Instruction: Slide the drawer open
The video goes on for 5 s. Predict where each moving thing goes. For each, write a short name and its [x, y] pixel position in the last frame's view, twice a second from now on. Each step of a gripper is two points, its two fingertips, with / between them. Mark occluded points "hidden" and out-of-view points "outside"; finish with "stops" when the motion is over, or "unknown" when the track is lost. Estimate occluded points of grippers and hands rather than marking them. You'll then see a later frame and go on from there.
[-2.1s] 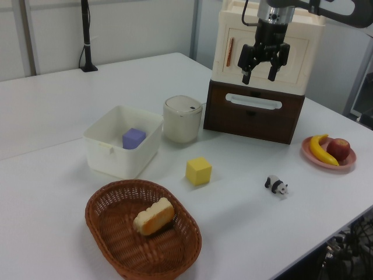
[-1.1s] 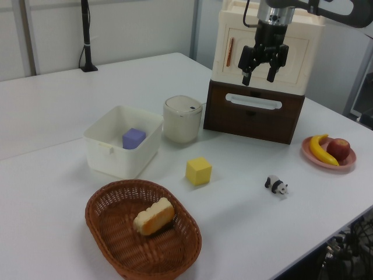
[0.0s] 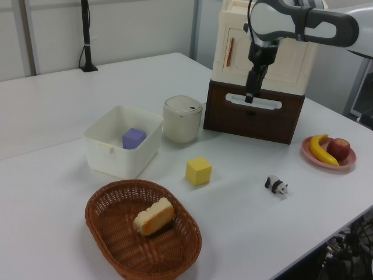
gripper: [257, 89]/[249, 102] [257, 88]/[256, 103] [249, 88]/[247, 104] [249, 91]/[247, 108] [250, 94]/[248, 111] [252, 97]/[250, 114] [254, 99]/[251, 116] [253, 100]/[251, 117] stops

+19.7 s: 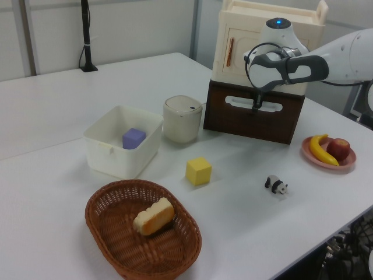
brown drawer with white handle: [255, 103] [255, 104] [255, 106] [256, 107] [257, 109] [257, 111] stops
gripper: [256, 108]/[255, 110] [256, 111]/[255, 113] [256, 112]/[255, 115] [256, 115]/[256, 117] [258, 118]/[258, 120] [258, 124]/[258, 126] [258, 126]/[258, 128] [261, 118]/[261, 120] [261, 119]/[260, 123] [253, 103]/[233, 111] [247, 97]/[224, 104]

